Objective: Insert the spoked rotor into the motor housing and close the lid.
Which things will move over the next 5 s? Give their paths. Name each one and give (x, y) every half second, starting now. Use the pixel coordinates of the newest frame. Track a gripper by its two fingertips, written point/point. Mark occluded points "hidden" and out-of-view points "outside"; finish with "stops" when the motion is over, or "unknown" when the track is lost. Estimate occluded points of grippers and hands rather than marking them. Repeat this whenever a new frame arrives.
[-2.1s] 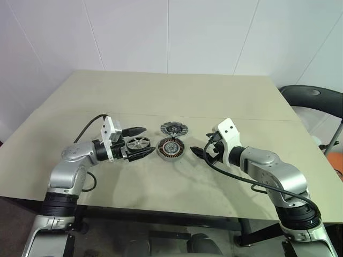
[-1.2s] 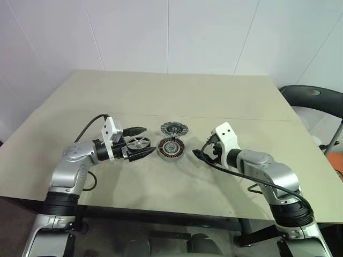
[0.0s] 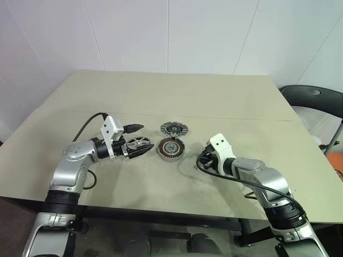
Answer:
left gripper: (144, 126)/(154, 145) (143, 127)/(153, 145) (139, 132)/(150, 149) stops
right gripper: (197, 160)/(200, 157) (181, 140)/(183, 138) (168, 145)/(170, 143) (165, 148)/(167, 146) (164, 147)/(166, 145) (163, 147)/(165, 145) (163, 148)/(165, 145) (163, 149)/(164, 146) (163, 150)/(165, 147) (165, 147)/(167, 144) (163, 141)/(165, 139)

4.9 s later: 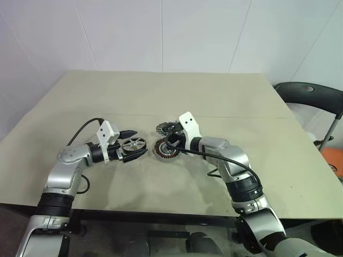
spoked rotor: (134, 146) (134, 146) (134, 146) (132, 147) (133, 147) (134, 147) (135, 147) (136, 147) (136, 145) (145, 146) (157, 149)
left gripper: (138, 132)/(148, 149) (138, 132)/(148, 149) (138, 132)/(148, 149) (135, 146)/(147, 159) (133, 131)/(134, 137) (123, 124)/(120, 131) (129, 132)/(123, 145) (134, 139)/(127, 153) (132, 145)/(129, 149) (140, 147)/(137, 152) (152, 150)/(147, 156)
right gripper: (163, 140)/(165, 138) (162, 148)/(163, 146) (161, 141)/(163, 139) (178, 135)/(179, 134) (186, 138)/(186, 136) (189, 140)/(190, 138) (191, 142)/(192, 140) (193, 142)/(194, 141) (196, 142)/(197, 140) (202, 143)/(203, 141) (207, 143)/(208, 142)

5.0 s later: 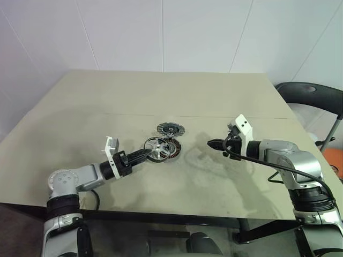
spoked rotor: (157, 149) (164, 146) (166, 146) (174, 145) (175, 145) (173, 146) (172, 147) (171, 149) stops
grey motor lid: (171, 129) (171, 129) (171, 129) (173, 129) (174, 129) (174, 129) (174, 129) (177, 132) stops
left gripper: (152, 150)/(147, 156) (159, 146)/(155, 152) (161, 146)/(158, 151) (169, 145)/(166, 150) (171, 143)/(168, 149) (171, 141)/(166, 149) (170, 140)/(165, 148) (160, 139)/(157, 142) (164, 146)/(162, 148) (174, 146)/(173, 148) (167, 143)/(167, 145)
right gripper: (207, 143)/(208, 142) (205, 147)/(206, 146) (206, 148)/(206, 147) (205, 149)/(206, 147) (205, 149)/(206, 148) (205, 149)/(206, 148) (205, 149)/(206, 148) (206, 151)/(206, 149) (205, 151)/(205, 149) (202, 152)/(203, 151) (197, 150)/(197, 149)

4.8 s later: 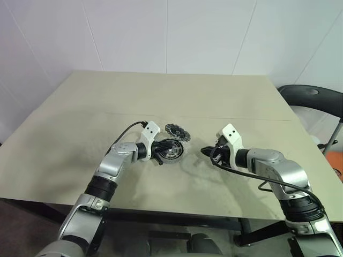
spoked rotor: (170, 149) (169, 149) (170, 149) (170, 149) (171, 147) (173, 145) (173, 144) (173, 144) (177, 144) (180, 151) (182, 156)
round motor housing: (170, 151) (169, 151) (170, 151) (170, 151) (171, 149) (173, 147) (173, 146) (173, 146) (177, 146) (180, 153) (182, 158)
grey motor lid: (178, 132) (177, 132) (178, 132) (178, 132) (183, 132) (187, 132) (187, 133) (187, 132) (195, 135) (201, 142) (201, 144)
left gripper: (174, 143)/(173, 146) (158, 142)/(158, 144) (148, 145)/(147, 147) (148, 148)/(148, 149) (148, 148)/(148, 149) (148, 148)/(148, 149) (149, 147)/(148, 149) (147, 149)/(147, 151) (146, 151)/(145, 152) (147, 151)/(147, 153) (151, 152)/(151, 154)
right gripper: (200, 151)/(201, 149) (191, 149)/(191, 148) (169, 156)/(174, 142) (168, 161)/(175, 144) (173, 159)/(179, 143) (178, 157)/(182, 142) (177, 155)/(182, 142) (176, 155)/(181, 141) (178, 155)/(184, 142) (181, 163)/(187, 148) (173, 160)/(177, 146)

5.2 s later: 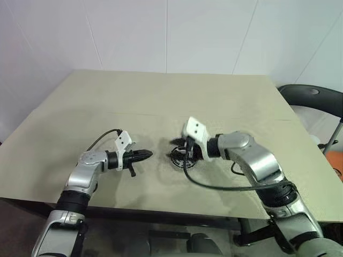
round motor housing: (182, 158) (183, 158) (181, 158) (181, 159) (181, 159) (181, 159) (181, 159) (183, 159) (187, 162) (187, 162) (192, 162)
grey motor lid: (200, 143) (200, 143) (198, 143) (183, 151) (181, 154) (181, 154) (181, 153) (183, 150) (188, 159) (188, 159) (192, 159)
right gripper: (166, 155)/(170, 142) (205, 110)/(209, 104) (204, 143)/(205, 142) (191, 152)/(192, 150) (178, 154)/(181, 151) (174, 156)/(181, 148) (173, 157)/(185, 143) (176, 154)/(186, 140) (182, 162)/(191, 148) (182, 162)/(190, 147) (186, 163)/(195, 148)

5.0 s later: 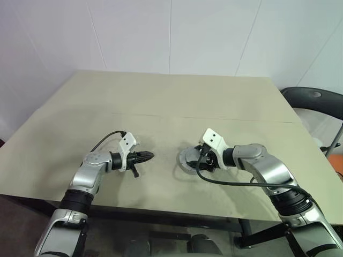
round motor housing: (192, 162) (192, 163) (194, 163) (197, 164) (195, 164) (197, 164) (196, 164) (192, 163) (188, 162) (183, 159) (182, 156)
grey motor lid: (192, 159) (192, 160) (195, 160) (197, 161) (196, 161) (198, 162) (196, 161) (192, 160) (189, 159) (184, 156) (183, 153)
left gripper: (154, 154)/(154, 156) (185, 144)/(185, 146) (191, 154)/(191, 156) (195, 156)/(195, 158) (193, 156)/(193, 158) (194, 156)/(194, 158) (194, 156)/(194, 158) (192, 156)/(191, 158) (189, 155)/(189, 157) (182, 150)/(182, 152) (176, 147)/(175, 149)
right gripper: (186, 163)/(195, 148) (186, 163)/(195, 149) (189, 164)/(197, 150) (191, 169)/(200, 152) (195, 163)/(205, 149) (208, 155)/(221, 146) (208, 172)/(220, 166) (198, 168)/(205, 166) (190, 163)/(193, 165) (185, 155)/(196, 164) (189, 153)/(195, 158)

